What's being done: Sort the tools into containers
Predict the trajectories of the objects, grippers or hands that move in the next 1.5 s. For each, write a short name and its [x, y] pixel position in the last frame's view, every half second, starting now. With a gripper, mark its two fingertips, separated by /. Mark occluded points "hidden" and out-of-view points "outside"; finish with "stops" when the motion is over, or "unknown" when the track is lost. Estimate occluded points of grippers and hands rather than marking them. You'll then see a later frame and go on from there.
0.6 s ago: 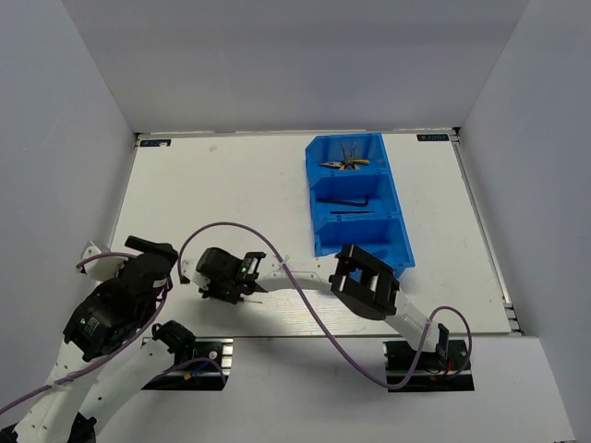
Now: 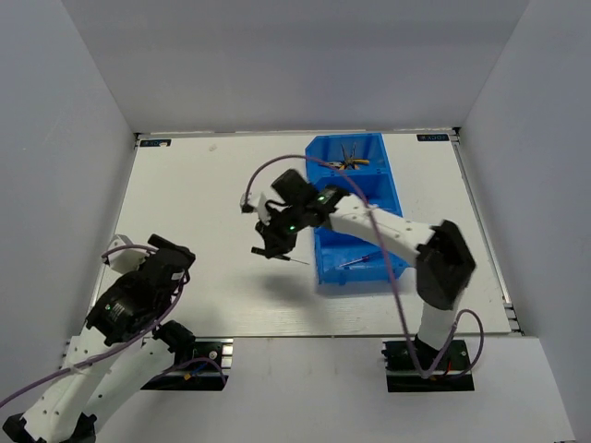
small black-handled screwdriver: [279, 257] [341, 257] [354, 265] [352, 264]
robot's left gripper: [166, 275]/[185, 249] [186, 262]/[207, 239] [201, 253]/[225, 234] [233, 252]/[262, 248]
robot's right gripper: [266, 256]/[266, 254] [333, 260]/[333, 258] [357, 266]/[361, 241] [358, 241]/[376, 222]

